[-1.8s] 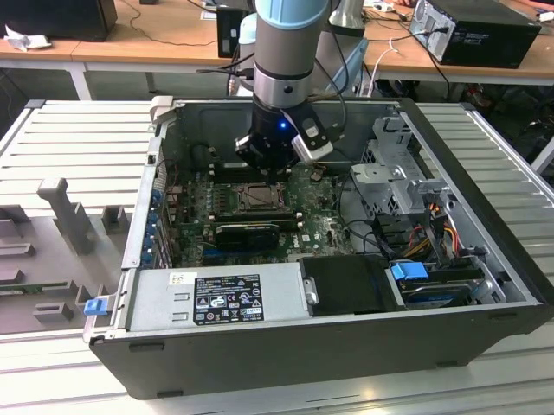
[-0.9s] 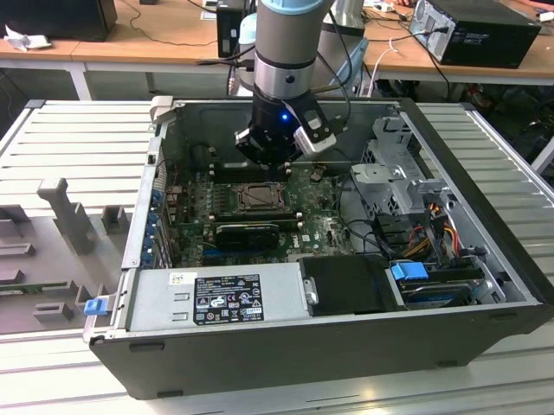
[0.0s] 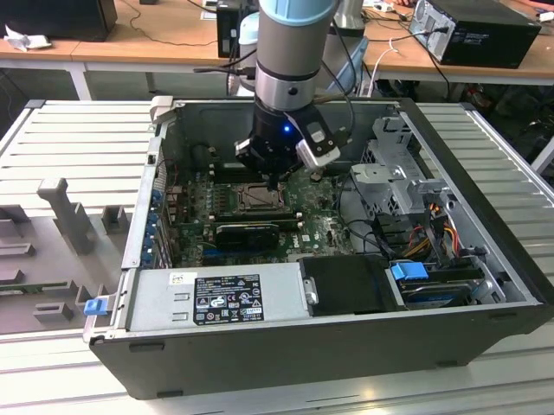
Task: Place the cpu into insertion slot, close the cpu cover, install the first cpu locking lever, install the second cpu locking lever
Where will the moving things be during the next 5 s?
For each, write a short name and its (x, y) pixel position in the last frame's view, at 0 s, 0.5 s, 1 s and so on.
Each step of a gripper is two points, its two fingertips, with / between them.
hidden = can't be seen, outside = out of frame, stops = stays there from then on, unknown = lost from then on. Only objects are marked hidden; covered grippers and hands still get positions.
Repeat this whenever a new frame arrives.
gripper: (272, 188)/(272, 188) (271, 191)/(271, 191) (265, 197)/(264, 197) (258, 202)/(258, 202) (249, 208)/(249, 208) (243, 209)/(242, 209) (241, 210)/(241, 210) stops

